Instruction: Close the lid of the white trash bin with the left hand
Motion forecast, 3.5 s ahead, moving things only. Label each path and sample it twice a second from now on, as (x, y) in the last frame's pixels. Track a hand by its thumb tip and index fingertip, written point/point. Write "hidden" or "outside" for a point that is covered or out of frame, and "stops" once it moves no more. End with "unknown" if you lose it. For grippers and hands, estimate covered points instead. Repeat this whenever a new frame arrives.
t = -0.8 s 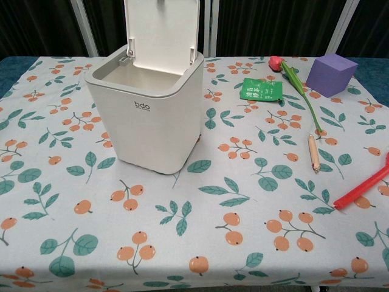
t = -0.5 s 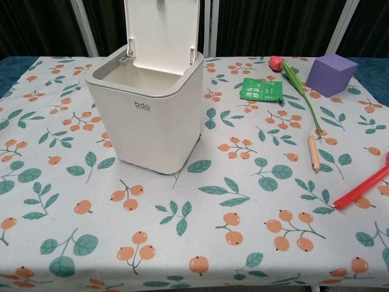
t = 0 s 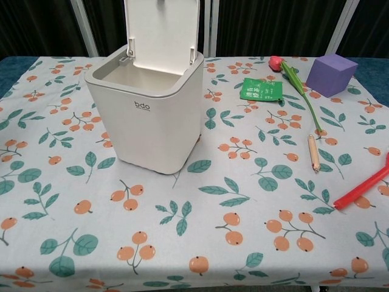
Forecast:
white trash bin lid: (162, 31) (162, 31) (162, 31) (162, 31) (159, 31) (150, 35) (145, 54) (145, 67)
left robot hand: outside outside outside outside outside outside (96, 8)/(126, 42) (97, 24)/(127, 68)

